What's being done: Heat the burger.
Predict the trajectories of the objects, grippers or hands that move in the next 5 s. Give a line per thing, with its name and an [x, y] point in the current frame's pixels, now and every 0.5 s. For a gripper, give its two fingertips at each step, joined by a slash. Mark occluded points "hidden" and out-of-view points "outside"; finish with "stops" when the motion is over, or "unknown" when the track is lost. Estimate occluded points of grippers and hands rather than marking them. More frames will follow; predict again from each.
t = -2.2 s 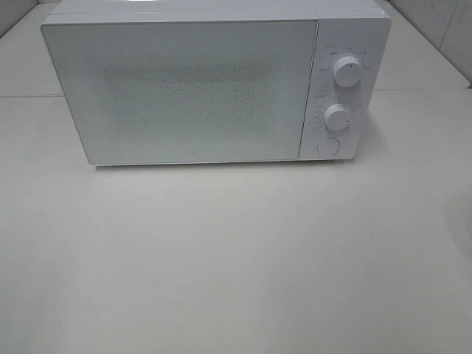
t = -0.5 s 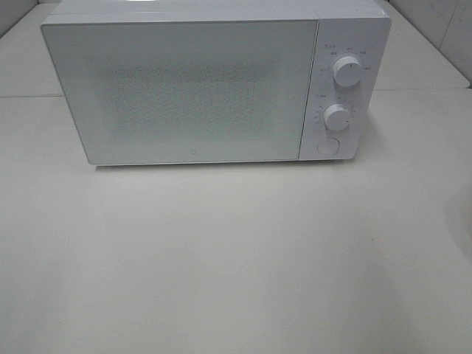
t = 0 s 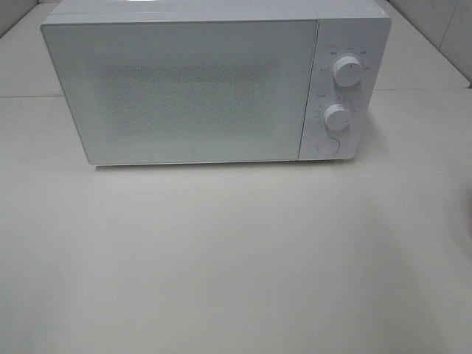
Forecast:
white microwave door: [187, 94] [187, 94] [187, 94] [187, 94] [187, 94] [187, 94] [187, 94] [187, 94] [187, 94] [187, 94] [180, 118]
black robot gripper: outside [435, 133]/[428, 146] [403, 140]/[399, 149] [370, 146]/[369, 153] [347, 150]/[347, 154] [337, 148]/[337, 152] [327, 146]/[327, 151] [325, 143]/[325, 147] [325, 145]/[325, 149] [322, 145]/[322, 149] [321, 145]/[321, 149]

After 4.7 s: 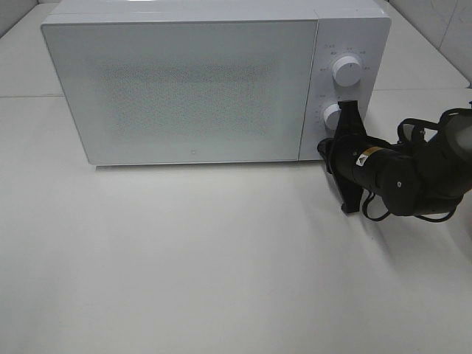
white microwave door: [187, 94] [170, 132] [135, 161] [122, 168] stops
black robot gripper: [321, 145]/[321, 149] [321, 145]/[321, 149] [321, 144]/[321, 149] [322, 145]/[322, 149] [322, 150]/[322, 155] [338, 156]/[338, 161] [348, 139]/[344, 148] [374, 181]/[369, 196] [402, 211]/[399, 236] [434, 191]/[435, 234] [460, 174]/[457, 220]

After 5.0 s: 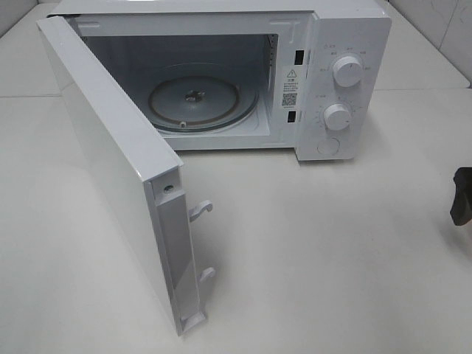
pink plate: hidden hidden hidden hidden hidden [471, 223] [452, 223] [420, 224] [389, 225] [365, 220] [328, 208]
burger: hidden hidden hidden hidden hidden hidden hidden hidden [370, 187] [361, 183] [322, 172]
black robot gripper: [460, 174]/[457, 220] [453, 195]/[452, 240] [450, 204]/[453, 248] [454, 199]/[456, 212] [450, 207]/[453, 221] [454, 216]/[455, 233] [442, 219]/[442, 237] [416, 217]/[416, 233] [391, 216]/[391, 230] [376, 209]/[376, 222] [356, 194]/[356, 207]

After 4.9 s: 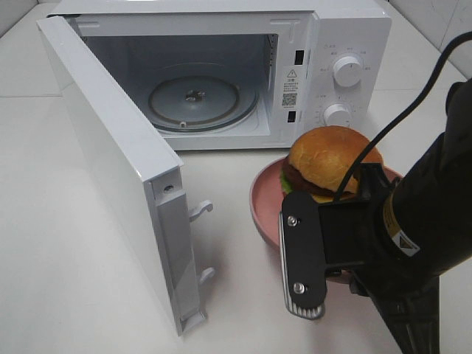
pink plate: [336, 212] [294, 191] [254, 163] [243, 148] [230, 136] [214, 123] [206, 117] [202, 110] [202, 99] [206, 95] [205, 92]
burger: [332, 176] [283, 156] [245, 129] [236, 119] [224, 109] [207, 98] [198, 91] [193, 84] [194, 73] stops
black robot gripper: [361, 198]/[361, 211] [335, 177]/[335, 190] [291, 145]/[291, 156] [276, 133]/[276, 145] [266, 121]/[266, 132] [249, 106]/[249, 117] [237, 98]/[237, 109] [227, 92]/[227, 102] [223, 85]/[223, 96] stops

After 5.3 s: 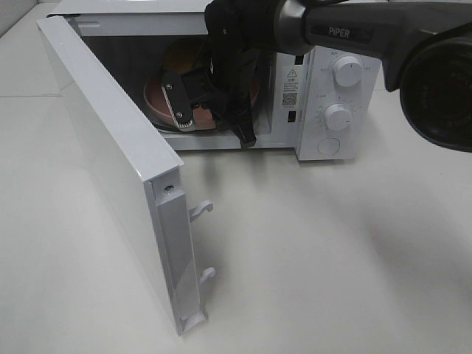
pink plate: [202, 91] [199, 91] [192, 91] [188, 92] stops
burger: [192, 69] [190, 69] [184, 69] [180, 70] stops
black robot gripper: [219, 84]/[219, 94] [217, 84]/[217, 94] [212, 85]/[212, 94] [208, 84]/[208, 96] [205, 76]/[210, 101] [207, 72]/[217, 106] [216, 72]/[227, 112] [230, 73]/[245, 120] [259, 78]/[276, 133] [324, 78]/[339, 137] [383, 74]/[395, 133]

